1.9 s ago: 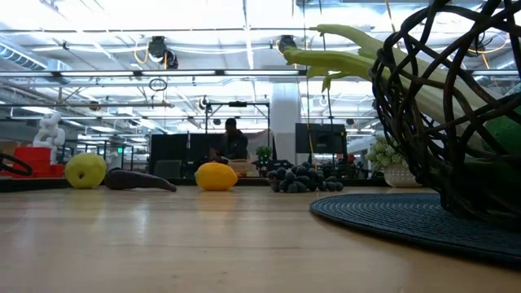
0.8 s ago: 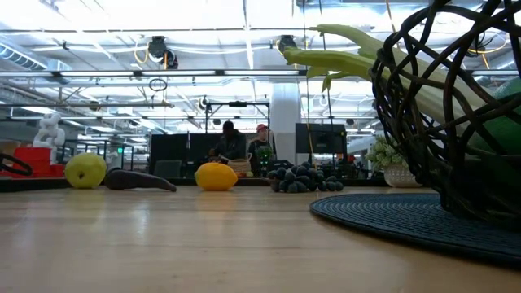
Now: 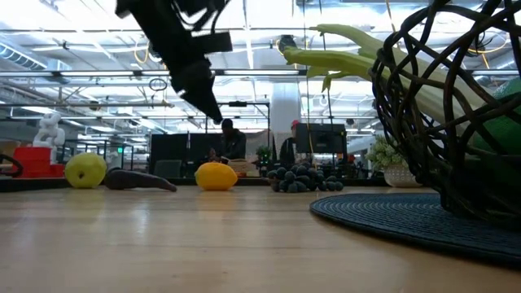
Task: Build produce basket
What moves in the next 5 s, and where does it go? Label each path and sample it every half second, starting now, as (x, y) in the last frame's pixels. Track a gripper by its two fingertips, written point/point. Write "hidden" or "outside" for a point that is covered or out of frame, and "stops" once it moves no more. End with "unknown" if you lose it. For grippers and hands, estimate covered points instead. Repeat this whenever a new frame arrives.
yellow lemon: (216, 177) (216, 177) (216, 177) (218, 170) (215, 81) (214, 33) hidden hidden hidden hidden hidden
robot's left gripper: (220, 113)/(221, 121) (213, 141)/(214, 148) (218, 152)/(218, 163) (214, 172)/(213, 182) (218, 124)/(223, 122) outside outside outside outside outside outside

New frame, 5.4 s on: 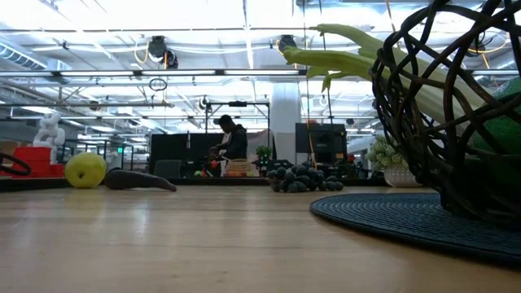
yellow lemon: hidden hidden hidden hidden (457, 30) (457, 72) (456, 107) (455, 116) (454, 124) stops
robot's right gripper: outside outside outside outside outside/(410, 24) (423, 30)/(388, 79) outside/(423, 28) (450, 84)/(434, 96) (456, 44)/(445, 56) outside outside

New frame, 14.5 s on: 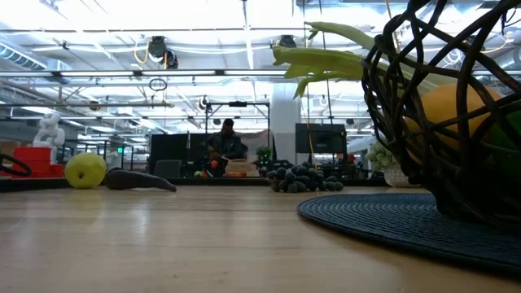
yellow lemon: (454, 124) (454, 124) (454, 124) (454, 124) (454, 124) (454, 121) (462, 116) (464, 115) (464, 115) (463, 115) (452, 118)
red tomato: hidden (490, 33) (495, 47) (502, 71) (510, 95) hidden hidden hidden hidden hidden hidden
robot's left gripper: outside (250, 9)/outside (251, 8)/outside (252, 8)/outside (252, 8)/outside (252, 9)/outside (252, 9)/outside (245, 24)/outside (217, 40)/(214, 33) (208, 64)/(212, 64) (209, 64)/(212, 64)
robot's right gripper: outside outside (510, 42)/(486, 59) (515, 39)/(483, 61) outside/(487, 22) (498, 100)/(485, 103) (512, 102)/(502, 105) (487, 71)/(482, 76) outside/(457, 5) (473, 91)/(472, 93) (456, 120)/(455, 121)

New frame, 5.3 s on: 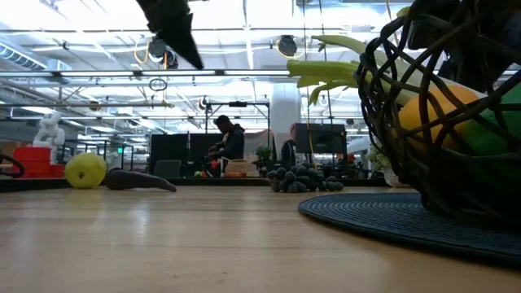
purple eggplant: (138, 180) (138, 180) (138, 180) (138, 180) (141, 179) (152, 173) (184, 120) (230, 37) (239, 4) hidden hidden
robot's left gripper: (202, 68)/(203, 70) (175, 98)/(172, 105) (153, 142)/(147, 153) (150, 155)/(138, 169) (148, 166)/(137, 178) (151, 175)/(144, 183) (176, 135)/(173, 140) (228, 46)/(229, 44) outside outside outside
robot's right gripper: (450, 117)/(450, 117) (454, 70)/(453, 72) (458, 53)/(457, 55) (458, 53)/(457, 55) (458, 53)/(457, 55) (453, 44)/(452, 46) outside outside outside outside outside

